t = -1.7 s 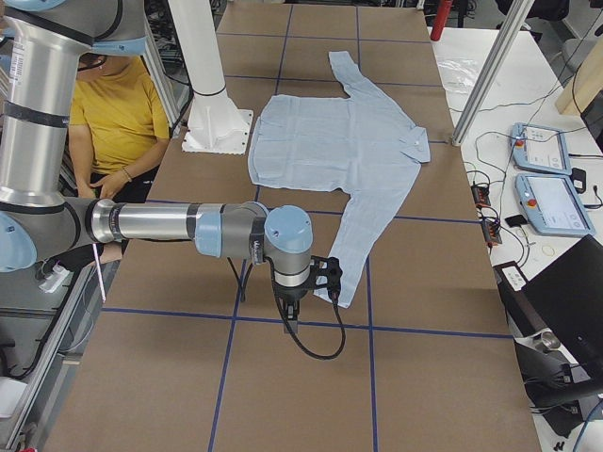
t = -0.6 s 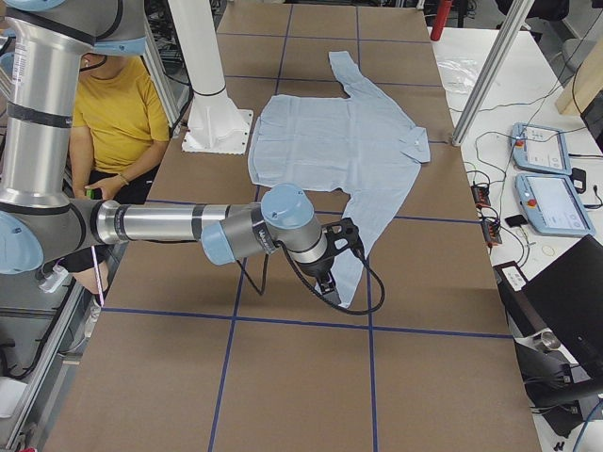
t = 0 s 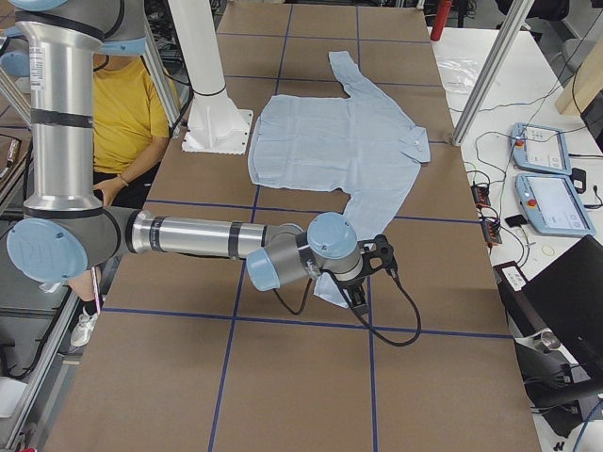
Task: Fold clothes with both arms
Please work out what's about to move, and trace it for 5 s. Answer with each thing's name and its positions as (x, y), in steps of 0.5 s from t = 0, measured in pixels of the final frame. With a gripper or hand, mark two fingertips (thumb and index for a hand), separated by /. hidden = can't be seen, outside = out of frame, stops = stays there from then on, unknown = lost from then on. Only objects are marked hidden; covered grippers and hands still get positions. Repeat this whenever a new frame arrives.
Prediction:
light blue long-sleeved shirt: (341, 155) (341, 155) (341, 155) (341, 155) (341, 155) (341, 155) (342, 155) (342, 154) (341, 151) (339, 147) (338, 143)
robot's right gripper: (350, 273)/(361, 305) (361, 263)/(364, 293) (348, 269)/(346, 295) (335, 280)/(332, 299) (330, 284)/(328, 299) (330, 284)/(329, 296) (332, 284)/(332, 288) (337, 281)/(337, 281) (368, 227)/(368, 227) (384, 147)/(384, 147) (373, 107)/(373, 107)

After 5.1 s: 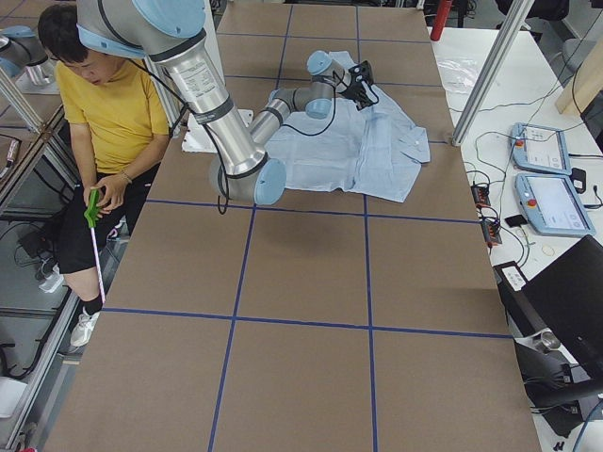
green-handled reacher tool: (96, 243) (94, 245) (94, 247) (95, 249) (97, 248) (101, 239) (106, 231) stops
hand on the left: (96, 196)/(90, 208) (95, 199)/(90, 212) (97, 198)/(92, 211) (99, 197)/(93, 209) (101, 197)/(95, 209) (103, 201)/(98, 211) stops
hand on the right: (93, 187)/(98, 206) outside outside outside (106, 203)/(107, 214) outside outside outside outside outside outside
robot's left gripper: outside outside outside outside outside/(342, 3) (341, 20)/(338, 25) (336, 36)/(335, 40) (336, 48)/(335, 52) (334, 52)/(332, 57) stops
robot's right gripper: (371, 105)/(371, 105) (354, 104)/(354, 104) (354, 98)/(356, 110) (387, 104)/(387, 121) (407, 144)/(412, 164) (400, 192)/(408, 217) (387, 204)/(394, 230) (385, 207)/(391, 232) stops

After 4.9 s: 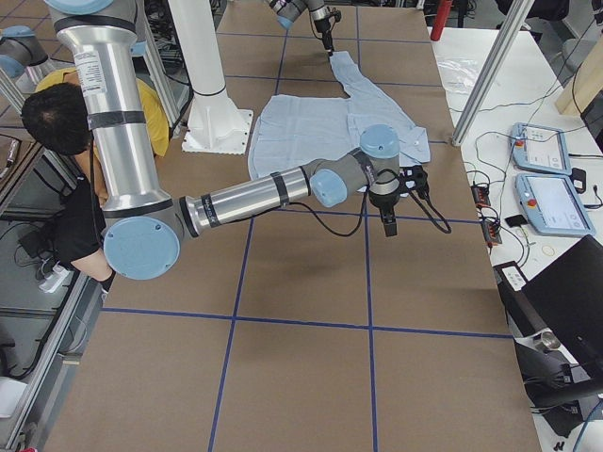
robot's left gripper: (333, 54)/(331, 58) (332, 53)/(331, 58) (332, 54)/(331, 58) (332, 56)/(332, 56) (337, 51)/(337, 51) (355, 48)/(355, 48) (375, 69)/(375, 69) (364, 106)/(364, 106) (343, 140)/(343, 141) (337, 136)/(335, 143) (338, 109)/(331, 118)
robot's right gripper: (383, 208)/(390, 234) (383, 208)/(390, 234) (383, 208)/(390, 234) (383, 208)/(389, 234) (383, 208)/(389, 234) (382, 206)/(388, 232) (382, 206)/(388, 232) (381, 207)/(387, 233) (381, 208)/(387, 234) (380, 199)/(384, 224) (358, 172)/(357, 195)

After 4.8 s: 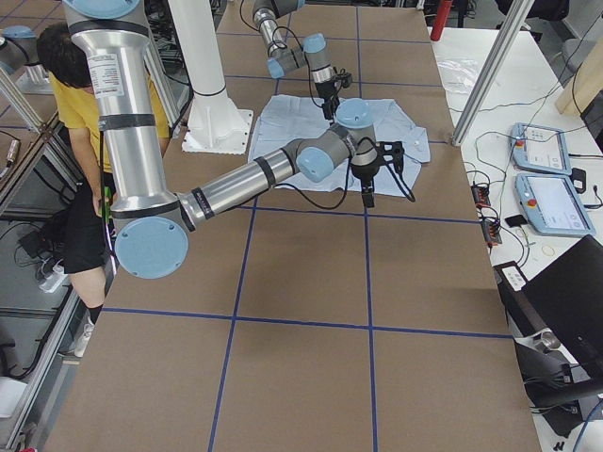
robot's left gripper: (338, 121)/(333, 129) (333, 93)/(325, 101) (318, 80)/(312, 88) (288, 85)/(285, 93) (274, 93)/(273, 99) (273, 96)/(272, 101) (273, 99)/(272, 103) (275, 100)/(274, 103) stops
robot's right gripper: (370, 182)/(371, 207) (340, 160)/(336, 181) (310, 154)/(304, 174) (286, 159)/(280, 178) (281, 159)/(274, 178) (280, 159)/(273, 178) (279, 159)/(273, 178) (279, 159)/(273, 178) (276, 159)/(269, 178) (266, 159)/(259, 177) (262, 170)/(257, 182)

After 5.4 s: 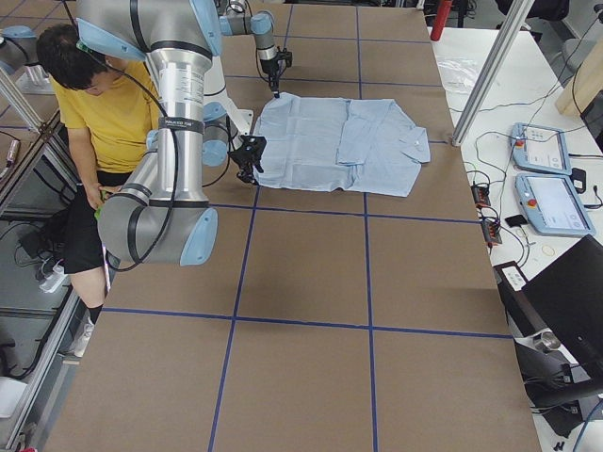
light blue long-sleeved shirt: (335, 145) (335, 145) (335, 145) (335, 145) (335, 144) (326, 135) (324, 132) (330, 134) (339, 137) (345, 140) (345, 140)
hand on the left: (102, 203)/(98, 211) (104, 205)/(99, 214) (107, 206)/(101, 216) (109, 207)/(102, 218) (109, 208)/(103, 218) (110, 208)/(103, 218) (112, 211)/(104, 219) stops
hand on the right: (101, 187)/(105, 198) (95, 161)/(95, 170) (90, 134)/(85, 142) (86, 113)/(78, 119) (86, 100)/(77, 101) (86, 96)/(78, 97) stops
robot's left gripper: (278, 99)/(278, 99) (278, 99)/(278, 99) (278, 99)/(278, 99) (278, 99)/(278, 99) (278, 98)/(278, 98) (267, 74)/(267, 74) (269, 43)/(269, 43) (304, 59)/(304, 59) (337, 61)/(337, 61) (358, 80)/(358, 81) (368, 95)/(368, 95)
robot's right gripper: (262, 173)/(257, 185) (265, 176)/(261, 186) (262, 180)/(261, 184) (260, 180)/(258, 186) (259, 183)/(259, 183) (247, 154)/(247, 154) (245, 125)/(245, 125) (284, 117)/(284, 118) (333, 118)/(333, 118) (364, 143)/(364, 143) (377, 166)/(377, 166)

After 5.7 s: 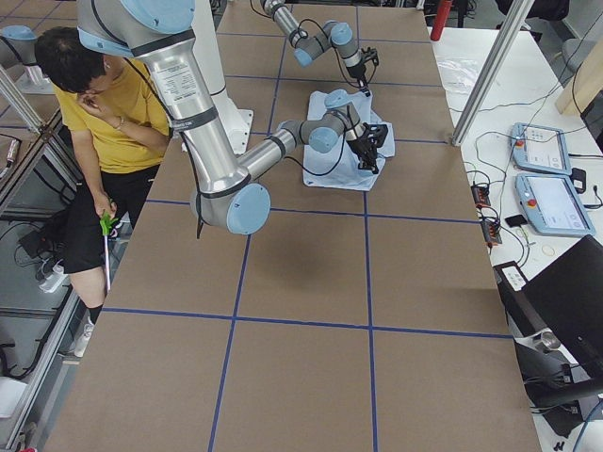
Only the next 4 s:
light blue long-sleeved shirt: (345, 141) (345, 142) (345, 142) (345, 142) (345, 142) (345, 142) (345, 141) (346, 123) (360, 116)
green-handled reacher tool: (106, 248) (106, 248) (106, 248) (106, 248) (106, 249) (97, 268) (87, 285) (67, 274) (67, 273)
hand on the left: (114, 213)/(104, 219) (114, 213)/(104, 219) (114, 213)/(104, 219) (114, 213)/(104, 219) (114, 213)/(103, 219) (111, 213)/(100, 218) (105, 212)/(94, 216) (77, 193)/(67, 197) (73, 191)/(63, 195)
hand on the right: (87, 94)/(76, 96) (88, 95)/(78, 98) (89, 97)/(80, 99) (89, 96)/(79, 99) (89, 97)/(79, 99) (100, 148)/(95, 152) (110, 196)/(110, 202) (108, 200)/(105, 209) (111, 201)/(108, 210)
robot's left gripper: (368, 97)/(368, 97) (369, 94)/(369, 98) (354, 84)/(351, 94) (324, 88)/(321, 97) (316, 93)/(313, 102) (313, 99)/(312, 103) (315, 96)/(315, 96) (347, 75)/(347, 75) (386, 76)/(386, 76)
robot's right gripper: (376, 173)/(376, 173) (375, 173)/(374, 177) (376, 160)/(373, 177) (375, 158)/(371, 176) (375, 157)/(371, 175) (375, 157)/(371, 175) (375, 157)/(371, 175) (374, 153)/(370, 171) (368, 141)/(365, 159)

